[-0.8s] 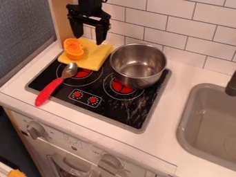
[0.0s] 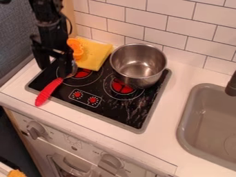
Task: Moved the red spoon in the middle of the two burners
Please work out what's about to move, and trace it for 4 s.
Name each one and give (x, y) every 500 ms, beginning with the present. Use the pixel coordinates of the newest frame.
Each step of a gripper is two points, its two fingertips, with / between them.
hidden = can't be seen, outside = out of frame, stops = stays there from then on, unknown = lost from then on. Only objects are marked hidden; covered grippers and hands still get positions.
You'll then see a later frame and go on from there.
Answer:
red-handled spoon: (56, 84) (54, 83) (52, 81) (50, 79) (65, 86) (84, 95) (96, 100) (100, 91) (98, 88)
steel pot: (138, 65) (138, 65) (138, 65) (138, 65) (138, 65) (138, 65) (138, 65) (147, 61) (148, 60)
black robot gripper: (43, 69)/(65, 77) (42, 74)/(60, 81) (41, 80)/(56, 85) (40, 85)/(52, 89) (55, 93)/(67, 97) (75, 102)/(86, 106) (87, 108)/(98, 112) (92, 96)/(102, 100) (90, 93)/(101, 97)

